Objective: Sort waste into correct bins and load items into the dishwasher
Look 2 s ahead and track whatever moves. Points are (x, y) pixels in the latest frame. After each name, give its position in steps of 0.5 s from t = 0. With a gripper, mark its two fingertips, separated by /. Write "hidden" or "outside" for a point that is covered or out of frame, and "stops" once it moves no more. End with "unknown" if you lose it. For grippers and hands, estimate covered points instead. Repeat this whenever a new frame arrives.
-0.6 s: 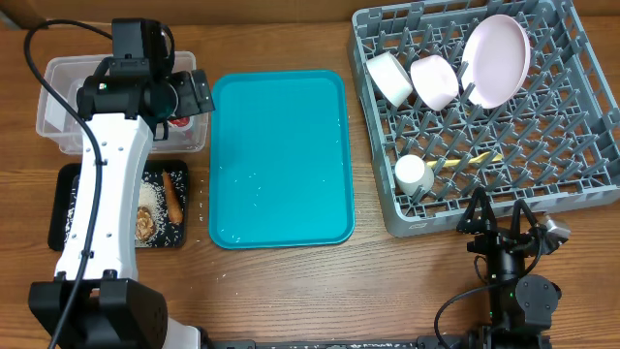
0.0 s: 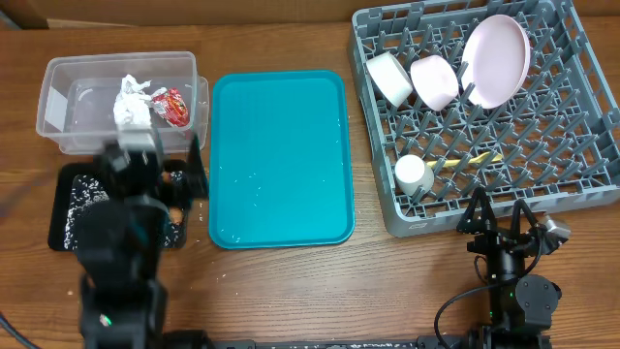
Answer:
robot's left gripper: (130, 135)/(195, 137) (155, 191)/(212, 192) (163, 205)/(216, 205) stops

